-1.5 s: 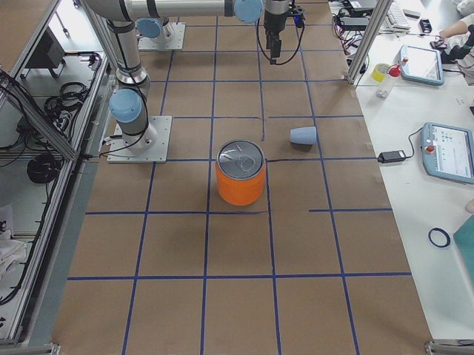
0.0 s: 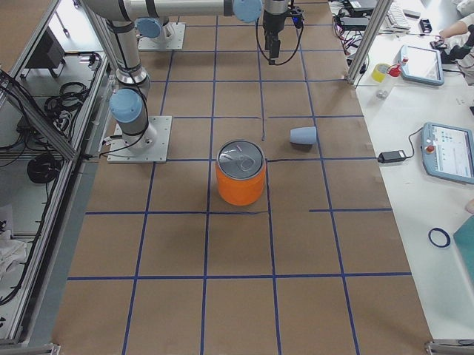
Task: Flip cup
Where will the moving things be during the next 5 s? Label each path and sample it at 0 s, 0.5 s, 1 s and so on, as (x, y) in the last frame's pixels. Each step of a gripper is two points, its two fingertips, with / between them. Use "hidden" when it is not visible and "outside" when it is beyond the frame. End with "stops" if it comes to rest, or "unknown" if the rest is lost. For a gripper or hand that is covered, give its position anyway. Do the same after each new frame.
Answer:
light blue cup: (304, 135) (304, 135) (304, 135) (304, 135) (304, 135) (304, 135) (304, 136) (304, 136) (303, 134) (299, 107) (293, 82)
robot's right gripper: (268, 51)/(271, 65) (268, 51)/(271, 65) (268, 51)/(271, 65) (274, 56)/(277, 71) (279, 72)/(280, 87) (290, 95)/(290, 111) (296, 119)/(298, 134) (299, 129)/(301, 145) (304, 131)/(306, 145) (307, 122)/(310, 134) (292, 74)/(301, 84)

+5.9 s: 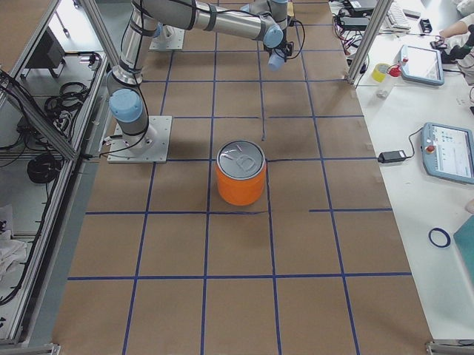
light blue cup: (276, 60) (272, 60) (268, 59) (265, 59) (266, 60) (268, 60) (267, 59) (264, 58) (264, 58) (267, 54) (270, 48)
robot's left gripper: outside outside outside outside outside outside (267, 8)/(265, 8) (268, 34)/(268, 30) (266, 49)/(266, 43) (267, 53)/(267, 51) (274, 45)/(274, 45)
robot's right gripper: (272, 59)/(285, 62) (269, 62)/(283, 61) (260, 61)/(274, 60) (259, 61)/(272, 58) (258, 60)/(273, 58) (262, 59)/(278, 57) (272, 61)/(290, 63) (276, 57)/(291, 65) (282, 60)/(288, 73) (277, 55)/(283, 69) (271, 53)/(275, 67)

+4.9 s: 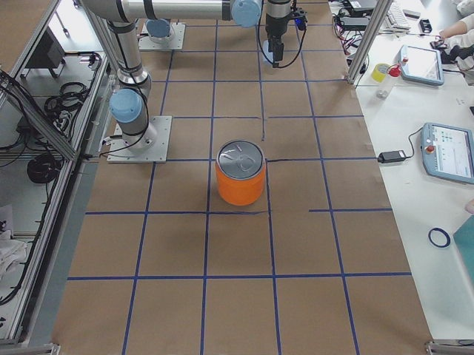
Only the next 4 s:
light blue cup: (269, 50) (278, 38) (286, 27) (283, 29) stops
robot's left gripper: (271, 47)/(272, 47) (285, 31)/(285, 31) (288, 24)/(288, 24) (283, 27)/(283, 27) (286, 22)/(284, 27) (285, 6)/(280, 15) outside outside outside

